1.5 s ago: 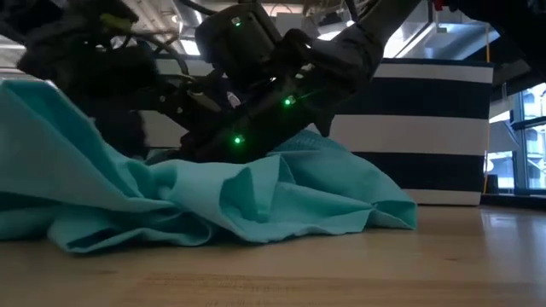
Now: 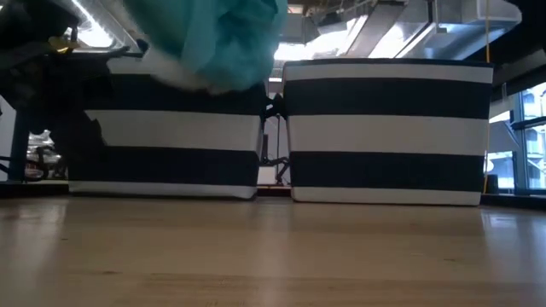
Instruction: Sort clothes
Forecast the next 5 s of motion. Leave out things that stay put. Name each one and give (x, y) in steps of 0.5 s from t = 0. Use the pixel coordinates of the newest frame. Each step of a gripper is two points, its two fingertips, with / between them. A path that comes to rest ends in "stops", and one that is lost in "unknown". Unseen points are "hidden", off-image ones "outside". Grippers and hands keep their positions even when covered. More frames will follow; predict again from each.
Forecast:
teal garment: (210, 36) (232, 42) (236, 49) (228, 56) (220, 64) (216, 67) (213, 67) (213, 67) (211, 69) stops
left gripper: (107, 155)/(85, 167) (119, 147)/(95, 161) (126, 144)/(102, 159) (130, 145)/(108, 159) (133, 146)/(113, 159) (134, 146)/(115, 159) (134, 146)/(115, 159) (134, 146)/(115, 159) (134, 146)/(115, 159) (134, 146)/(115, 159) (151, 115)/(107, 126)
right gripper: outside (241, 3)/(247, 10) (236, 13)/(243, 20) (228, 29)/(235, 36) (220, 45)/(227, 52) (213, 41)/(231, 57) (234, 26)/(255, 46) (263, 49)/(272, 52) (220, 45)/(229, 53) (230, 41)/(241, 46) outside

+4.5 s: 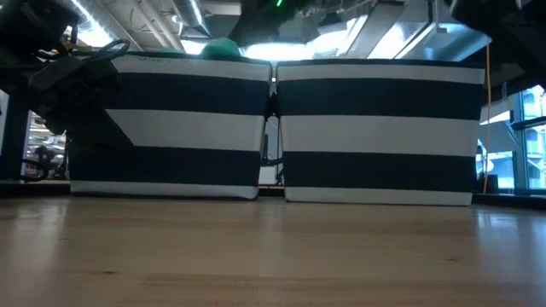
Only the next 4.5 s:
left gripper: (134, 146)/(115, 159) (151, 115)/(107, 126) (131, 104)/(107, 125) (132, 88)/(106, 112) (132, 72)/(105, 99) (132, 56)/(104, 87) (133, 58)/(104, 87) stops
right gripper: (230, 41)/(241, 46) outside outside outside outside (444, 84)/(461, 113) (441, 83)/(459, 111) (439, 83)/(458, 110) stops

